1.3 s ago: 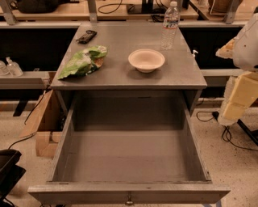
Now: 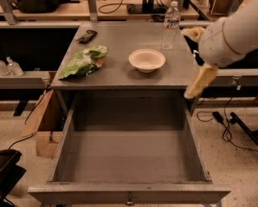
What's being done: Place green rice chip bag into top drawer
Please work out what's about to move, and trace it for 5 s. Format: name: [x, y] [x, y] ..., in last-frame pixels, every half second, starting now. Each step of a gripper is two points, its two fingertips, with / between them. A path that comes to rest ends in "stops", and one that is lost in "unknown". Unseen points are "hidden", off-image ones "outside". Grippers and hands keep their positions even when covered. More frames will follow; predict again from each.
robot gripper: [182, 32]/[187, 96] [174, 16]/[181, 79] [166, 0]/[174, 63] [138, 0]/[146, 59] [110, 0]/[119, 59] [82, 11]/[95, 68] [72, 15]/[87, 72] [72, 20]/[90, 71] [71, 22]/[91, 72] [65, 32]/[84, 74] [65, 44]/[78, 70]

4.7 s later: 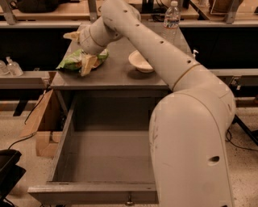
green rice chip bag: [83, 60] [81, 59] [80, 58] [80, 58] [82, 51] [85, 41] [89, 31] [78, 35] [67, 63] [89, 106] [121, 142]
robot gripper: [64, 36]/[82, 75] [66, 48]/[75, 67] [67, 53]/[72, 63] [67, 54]/[71, 62] [68, 47]/[72, 54] [71, 36]/[75, 42] [74, 25]/[78, 30] [62, 21]/[67, 34] [56, 50]/[58, 61] [81, 95]/[81, 103] [115, 132]/[115, 139]

